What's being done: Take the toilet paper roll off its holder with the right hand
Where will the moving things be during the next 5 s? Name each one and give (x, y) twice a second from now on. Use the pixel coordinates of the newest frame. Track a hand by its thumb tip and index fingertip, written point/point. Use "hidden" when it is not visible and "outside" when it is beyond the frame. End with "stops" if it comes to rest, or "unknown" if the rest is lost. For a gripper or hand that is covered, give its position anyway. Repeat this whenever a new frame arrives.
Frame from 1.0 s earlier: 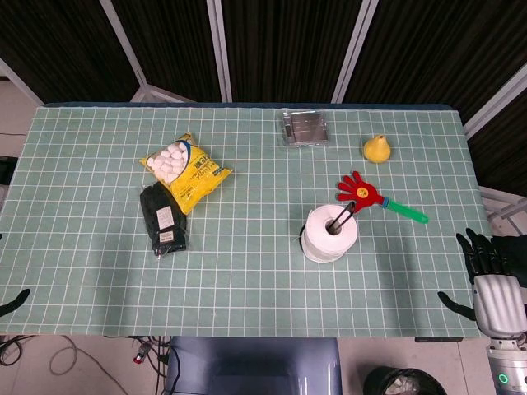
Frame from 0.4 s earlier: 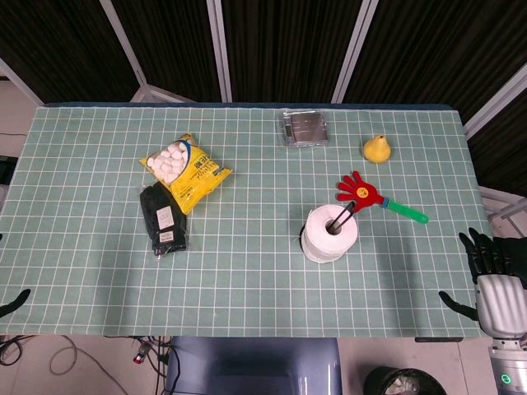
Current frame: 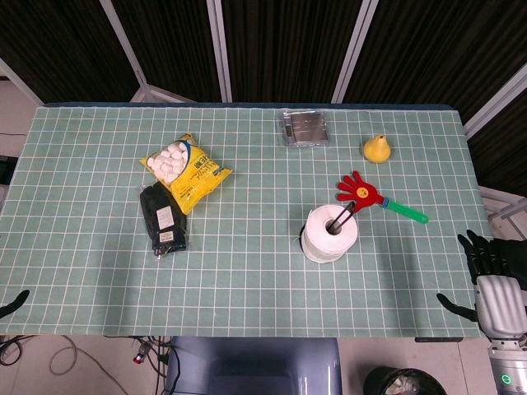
white toilet paper roll: (329, 234) (329, 234) (329, 234) (329, 234) (329, 234) (328, 233) (324, 230) (327, 221) (346, 198) (376, 169) (409, 145)
black wire roll holder: (327, 230) (327, 230) (327, 230) (327, 230) (327, 230) (327, 230) (324, 228) (323, 225) (329, 211) (332, 208) (333, 208)
right robot hand: (438, 295)/(459, 235) (409, 294)/(435, 235) (361, 276)/(385, 225) (338, 269)/(362, 221) (325, 256)/(349, 207) (317, 254)/(345, 207) (314, 249)/(342, 204) (317, 239)/(347, 196) (335, 219)/(368, 174) (364, 195)/(403, 140) (394, 172)/(442, 117)

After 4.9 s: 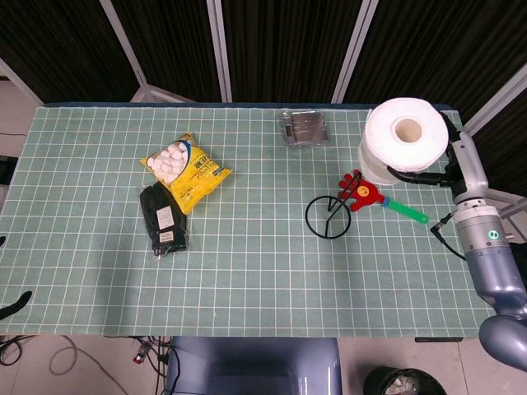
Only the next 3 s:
white toilet paper roll: (403, 141) (435, 163) (403, 246) (364, 257) (339, 261) stops
right robot hand: (388, 168)/(435, 110) (420, 188)/(469, 142) (398, 270)/(422, 216) (359, 280)/(382, 229) (334, 284)/(353, 233) (336, 282)/(353, 226) (346, 281)/(363, 223)

